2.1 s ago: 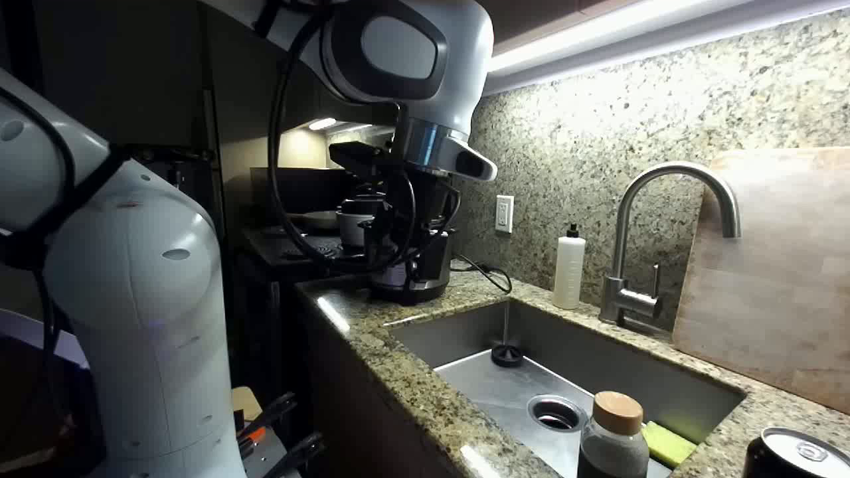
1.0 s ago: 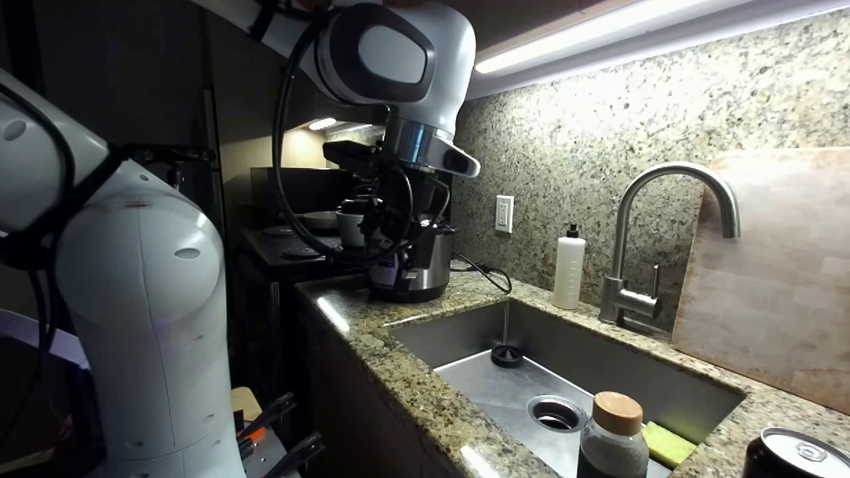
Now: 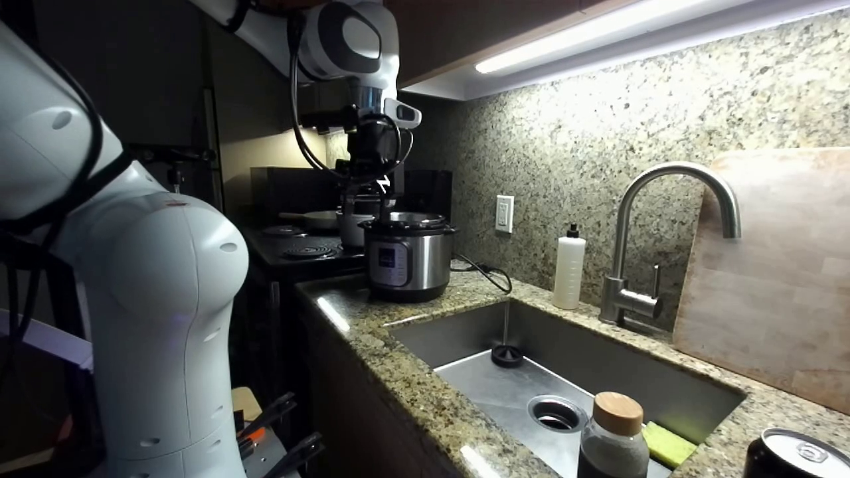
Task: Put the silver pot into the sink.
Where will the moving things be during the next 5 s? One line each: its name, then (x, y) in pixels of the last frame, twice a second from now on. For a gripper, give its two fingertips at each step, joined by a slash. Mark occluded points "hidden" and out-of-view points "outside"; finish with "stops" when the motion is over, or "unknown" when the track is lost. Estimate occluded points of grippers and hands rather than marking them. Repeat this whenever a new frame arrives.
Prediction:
gripper: (384, 221)/(351, 217) (392, 205)/(363, 201) (401, 209)/(378, 199) (409, 221)/(390, 207) (407, 221)/(392, 203) (406, 222)/(395, 202) (408, 217)/(397, 197) (414, 216)/(403, 195) (416, 221)/(407, 199) stops

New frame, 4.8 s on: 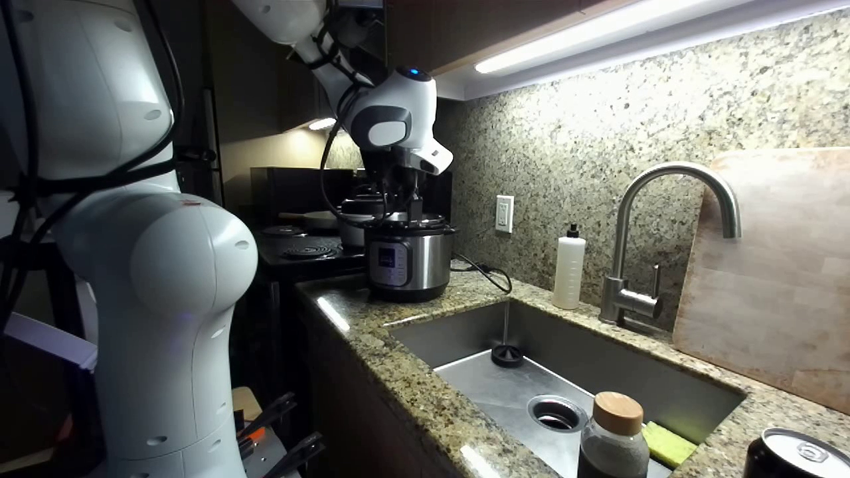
silver pot: (408, 242) (408, 242) (408, 242) (408, 242) (408, 242) (408, 240) (408, 240) (408, 235) (406, 212) (404, 199) (407, 231)
gripper: (411, 226)/(403, 203) (409, 222)/(402, 199) (407, 227)/(399, 204) (407, 223)/(398, 201) (407, 224)/(398, 202) (406, 226)/(401, 214) (403, 226)/(402, 224) (403, 225)/(401, 223) (397, 198)/(395, 196) (390, 174)/(388, 172) (393, 163)/(391, 161)

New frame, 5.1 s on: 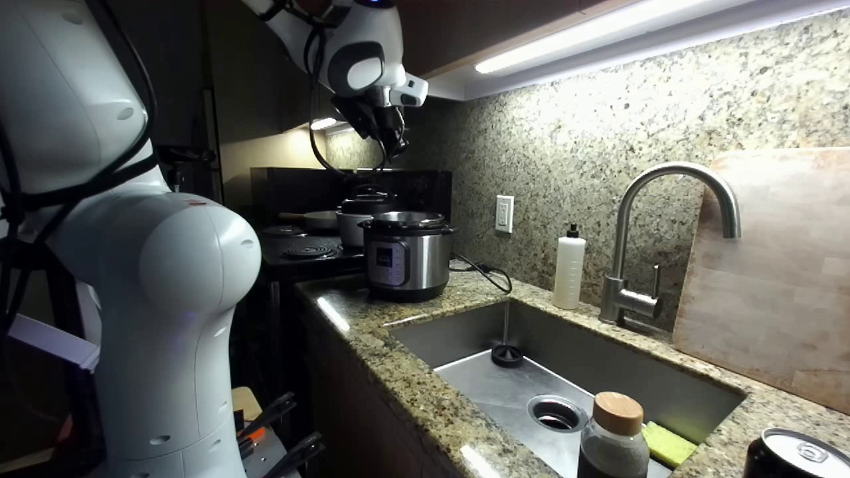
gripper: (394, 162)/(392, 160) (401, 164)/(398, 161) (412, 182)/(403, 168) (413, 206)/(403, 181) (408, 218)/(400, 192) (407, 222)/(399, 196) (405, 220)/(397, 195) (411, 222)/(403, 197) (410, 224)/(402, 199) (408, 226)/(400, 203) (402, 234)/(398, 224)

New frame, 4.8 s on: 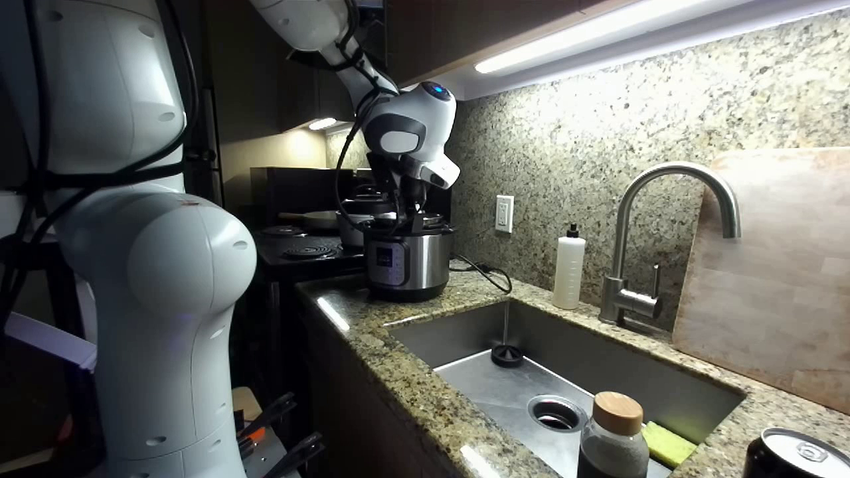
silver pot: (408, 242) (408, 238) (406, 227) (404, 216) (401, 205) (399, 197) (396, 193) (396, 190) (400, 187) stops
gripper: (405, 231)/(399, 215) (398, 233)/(396, 230) (400, 218)/(400, 218) (399, 203)/(399, 202) (394, 187)/(393, 187) (392, 181)/(392, 181) (391, 169)/(391, 169) (394, 165)/(394, 165) (399, 158)/(399, 158) stops

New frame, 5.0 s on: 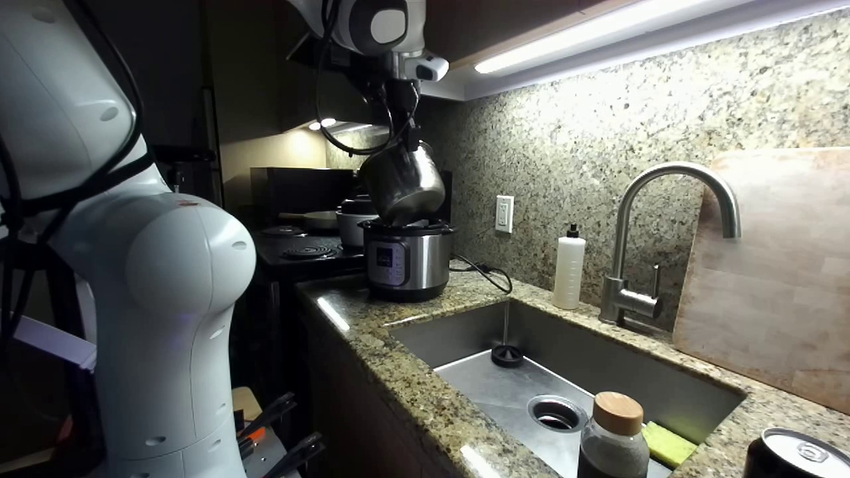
silver pot: (402, 183) (405, 184) (410, 185) (416, 188) (426, 201) (435, 213) (442, 228) (449, 242) (458, 257) (476, 270) (495, 284)
gripper: (403, 153)/(403, 153) (408, 155)/(408, 154) (416, 157)/(416, 157) (421, 159)/(421, 158) (427, 167)/(426, 167) (436, 175)/(435, 174) (440, 184)/(440, 184) (451, 197)/(451, 197) (460, 211)/(460, 211) (476, 224)/(476, 224) (500, 236)/(500, 236)

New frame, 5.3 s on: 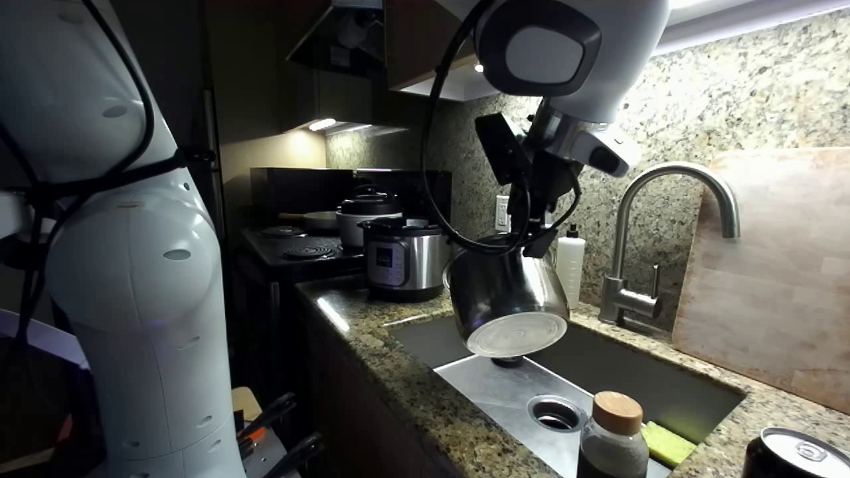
silver pot: (507, 295) (514, 310) (517, 313) (519, 312) (517, 314) (517, 319) (517, 326) (517, 332) (521, 352) (526, 376) (529, 385)
gripper: (513, 249)/(512, 249) (522, 261)/(522, 261) (526, 265)/(526, 265) (528, 263)/(528, 263) (527, 264)/(527, 264) (526, 268)/(526, 268) (518, 276)/(518, 276) (523, 288)/(523, 288) (532, 311)/(532, 311) (536, 336)/(536, 336) (541, 347)/(541, 347)

